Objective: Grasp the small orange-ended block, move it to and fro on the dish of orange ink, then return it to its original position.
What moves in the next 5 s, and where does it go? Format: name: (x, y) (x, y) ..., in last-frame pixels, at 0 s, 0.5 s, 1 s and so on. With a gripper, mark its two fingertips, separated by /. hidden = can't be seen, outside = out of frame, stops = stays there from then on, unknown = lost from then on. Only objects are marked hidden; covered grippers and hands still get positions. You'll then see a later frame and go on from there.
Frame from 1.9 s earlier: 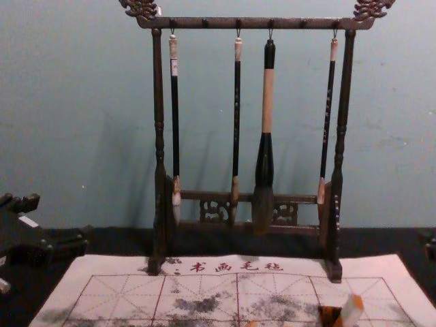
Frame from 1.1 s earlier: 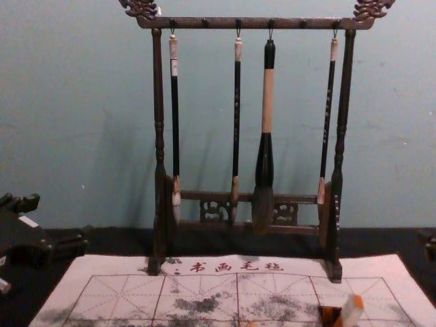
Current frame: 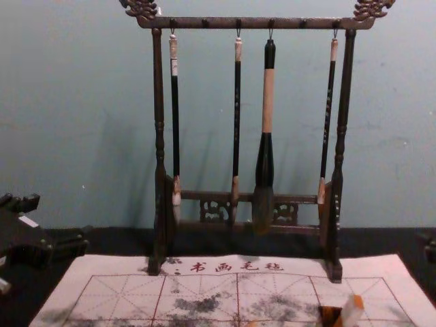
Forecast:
small orange-ended block: (346, 322) (346, 322) (346, 322) (346, 322) (346, 322) (346, 322) (346, 322) (346, 322) (347, 322) (347, 322) (340, 305)
robot's right gripper: (422, 237)/outside (396, 306)/outside (346, 310)/(399, 285) (329, 295)/(384, 282) (322, 299)/(379, 287) (318, 307)/(375, 295) (318, 307)/(375, 295) (327, 304)/(364, 296) (342, 302)/(354, 299) (344, 302)/(353, 300) (336, 281)/(345, 279)

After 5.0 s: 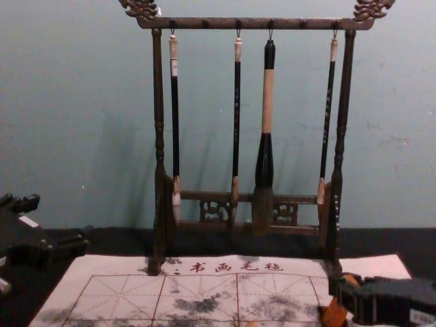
small orange-ended block: (340, 305) (351, 273) (335, 233) (282, 232) (247, 267) (237, 291) (235, 306) (236, 315) (243, 317) (251, 320) (256, 322)
robot's right gripper: (336, 281)/(345, 279) (343, 249)/(351, 246) (324, 203)/(329, 199) (267, 200)/(272, 196) (234, 239)/(239, 235) (223, 265)/(228, 260) (219, 286)/(224, 280) (223, 292)/(228, 286) (234, 292)/(239, 287) (243, 288)/(248, 283) (246, 300)/(251, 294)

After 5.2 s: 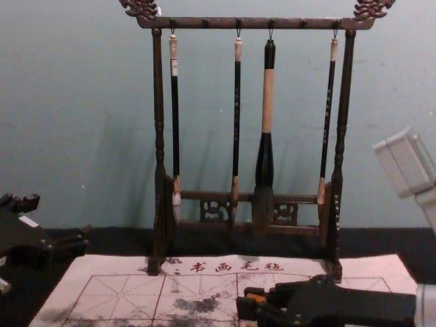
small orange-ended block: (254, 324) (238, 326) (230, 324) (228, 320) (234, 317) (246, 315) (252, 317) (255, 321) (248, 325) (233, 326) (225, 322)
robot's right gripper: (243, 302)/(248, 296) (226, 309)/(231, 303) (212, 304)/(217, 299) (211, 296)/(217, 290) (223, 292)/(228, 286) (237, 290)/(242, 284) (242, 290)/(247, 285) (246, 297)/(251, 291) (238, 306)/(244, 300) (219, 306)/(225, 301) (209, 296)/(215, 291)

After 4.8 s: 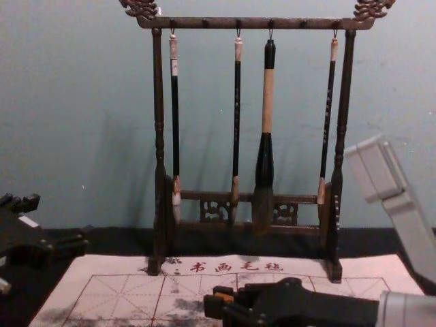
small orange-ended block: (222, 324) (228, 320) (235, 316) (247, 313) (254, 314) (254, 322) (239, 323) (224, 323) (222, 319) (231, 316) (237, 314)
robot's right gripper: (211, 301)/(217, 296) (210, 295)/(216, 290) (225, 288)/(231, 284) (235, 285)/(241, 280) (243, 285)/(249, 280) (244, 299)/(250, 294) (227, 303)/(233, 298) (213, 302)/(219, 297) (209, 293)/(215, 288) (220, 287)/(226, 282) (227, 287)/(233, 283)

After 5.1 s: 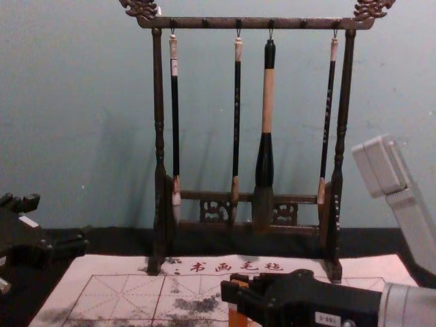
small orange-ended block: (238, 314) (264, 265) (290, 217) (342, 235) (351, 267) (345, 283) (341, 294) (338, 305) (336, 311) (335, 314) (335, 316)
robot's right gripper: (227, 287)/(233, 283) (226, 269)/(232, 265) (272, 183)/(279, 180) (340, 196)/(347, 194) (345, 236)/(352, 234) (337, 249)/(344, 247) (334, 256)/(342, 254) (328, 273)/(335, 270) (326, 282)/(334, 279) (326, 288)/(333, 284) (321, 288)/(335, 282)

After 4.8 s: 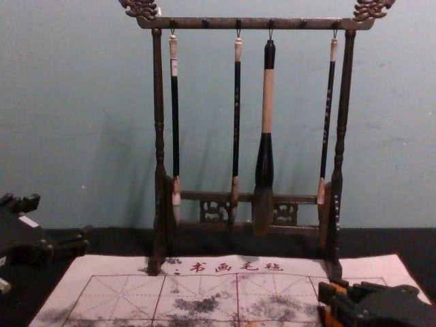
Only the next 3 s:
robot's right gripper: (326, 287)/(333, 284) (313, 290)/(340, 278) (304, 295)/(351, 274) (387, 224)/outside (385, 305)/outside (385, 299)/outside (385, 296)/outside

